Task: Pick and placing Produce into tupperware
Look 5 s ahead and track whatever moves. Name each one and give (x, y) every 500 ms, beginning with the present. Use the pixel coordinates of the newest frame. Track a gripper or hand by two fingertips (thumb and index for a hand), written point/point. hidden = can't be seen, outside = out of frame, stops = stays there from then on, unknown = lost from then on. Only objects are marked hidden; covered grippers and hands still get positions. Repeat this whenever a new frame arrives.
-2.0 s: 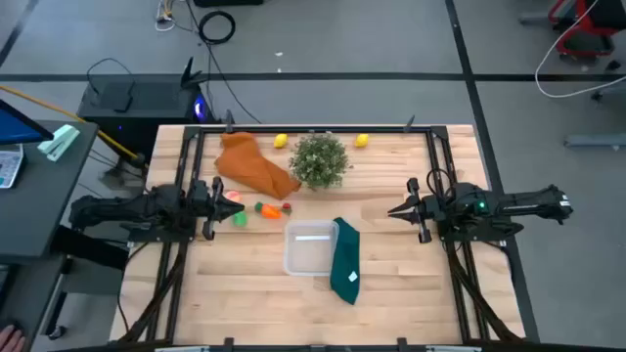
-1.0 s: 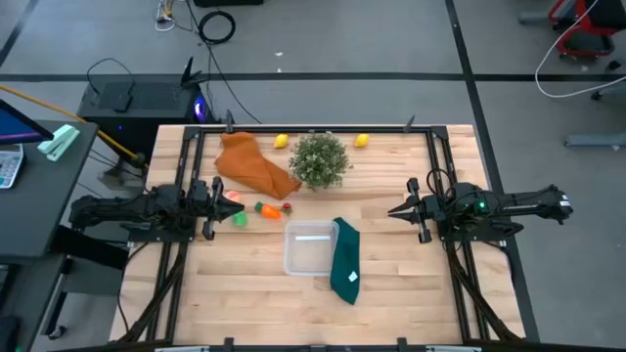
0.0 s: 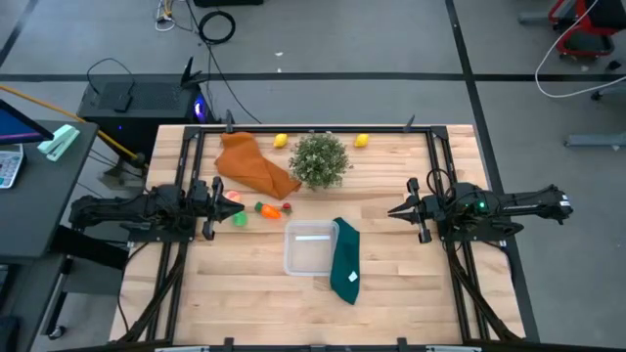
robot's left gripper: (244, 207)/(244, 209) (245, 207)/(244, 209) (244, 207)/(244, 209) (245, 206)/(244, 206) (245, 201)/(244, 202) (244, 200)/(244, 201) (244, 200)/(244, 201) (244, 198)/(244, 198) (238, 180)/(238, 181) (220, 160)/(219, 162) (223, 138)/(223, 140)
robot's right gripper: (389, 215)/(389, 215) (389, 215)/(389, 215) (389, 215)/(389, 215) (389, 215)/(389, 215) (389, 215)/(389, 215) (389, 214)/(389, 214) (389, 212)/(389, 212) (387, 204)/(387, 204) (389, 186)/(389, 186) (406, 158)/(404, 157) (428, 137)/(425, 136)

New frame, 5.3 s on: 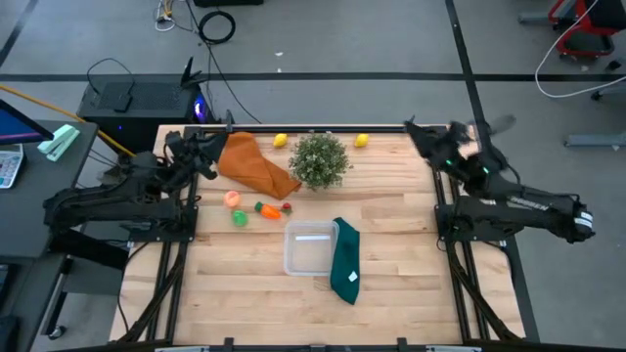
hand on the right: outside outside outside outside outside outside (393, 338)/(406, 327) (392, 330)/(407, 319) (390, 329)/(404, 316) (391, 323)/(406, 309) (393, 317)/(409, 301)
robot's left gripper: (229, 130)/(230, 132) (231, 127)/(232, 128) (235, 126)/(237, 127) (236, 109)/(239, 110) (244, 110)/(246, 111) stops
robot's right gripper: (405, 123)/(404, 121) (367, 100)/(369, 98) (368, 88)/(371, 86) (370, 91)/(373, 89) (354, 98)/(357, 97) (344, 106)/(348, 104) (348, 100)/(351, 97) (350, 101)/(354, 98) (352, 105)/(356, 101) (361, 130)/(361, 120) (368, 145)/(366, 131)

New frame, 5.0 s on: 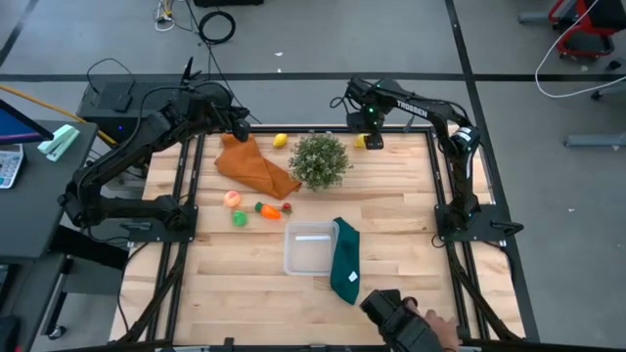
robot's left gripper: (247, 110)/(249, 111) (247, 110)/(249, 112) (247, 110)/(249, 112) (247, 110)/(249, 111) (247, 110)/(249, 111) (247, 110)/(249, 111) (247, 110)/(249, 111) (247, 110)/(249, 111) (247, 111)/(249, 111) (246, 114)/(248, 115) (243, 124)/(244, 125)
robot's right gripper: (368, 145)/(366, 131) (364, 144)/(361, 129) (363, 146)/(360, 132) (361, 149)/(358, 136) (361, 149)/(358, 138) (361, 147)/(359, 139) (367, 143)/(366, 134) (367, 137)/(366, 127) (367, 165)/(365, 154) (359, 202)/(358, 190) (355, 236)/(354, 224)

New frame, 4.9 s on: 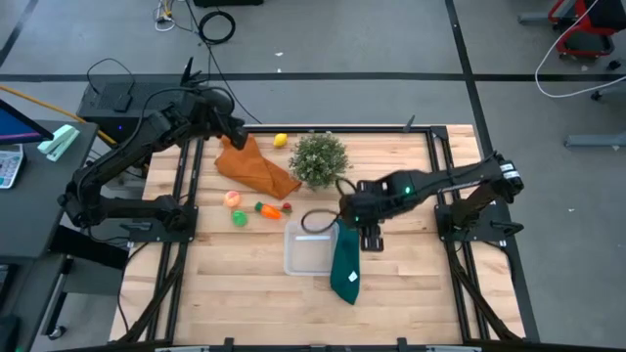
robot's left gripper: (243, 122)/(244, 123) (247, 130)/(248, 131) (245, 134)/(247, 136) stops
robot's right gripper: (357, 230)/(357, 218) (335, 249)/(333, 237) (324, 254)/(322, 242) (314, 247)/(314, 235) (315, 249)/(315, 237) (313, 251)/(314, 240) (319, 252)/(320, 241) (319, 251)/(320, 240) (321, 250)/(322, 238) (322, 250)/(324, 236) (322, 247)/(324, 232)

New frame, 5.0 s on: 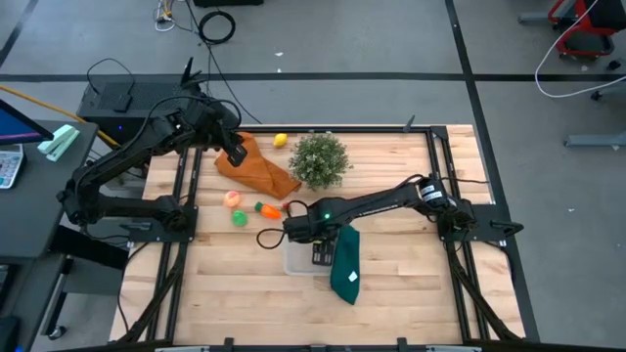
robot's left gripper: (242, 138)/(244, 140) (242, 138)/(244, 140) (245, 140)/(247, 143) (264, 141)/(266, 143) (279, 114)/(282, 115) (287, 101)/(289, 102) (269, 113)/(279, 116) (267, 124)/(281, 129) (271, 127)/(284, 135) (272, 134)/(284, 142) (274, 138)/(286, 146)
robot's right gripper: (322, 247)/(324, 232) (317, 234)/(322, 220) (348, 202)/(357, 191) (393, 199)/(403, 191) (402, 199)/(410, 189) (407, 195)/(414, 185) (398, 196)/(406, 187) (389, 202)/(397, 194) (381, 208)/(389, 200) stops

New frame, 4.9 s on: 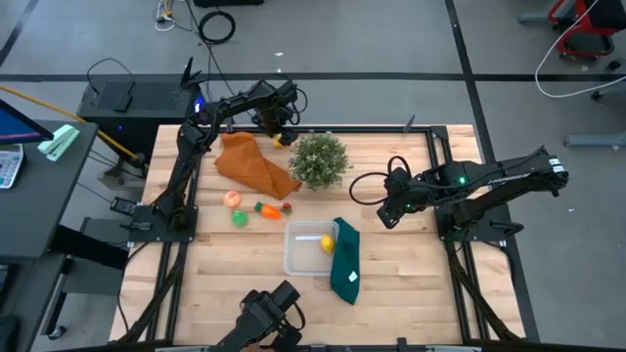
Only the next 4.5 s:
robot's left gripper: (273, 138)/(285, 146) (277, 136)/(288, 144) (279, 139)/(290, 146) (279, 141)/(289, 149) (277, 150)/(287, 158) (279, 151)/(286, 158) (278, 149)/(289, 158) (282, 146)/(293, 155) (284, 147)/(291, 154) (283, 138)/(291, 145)

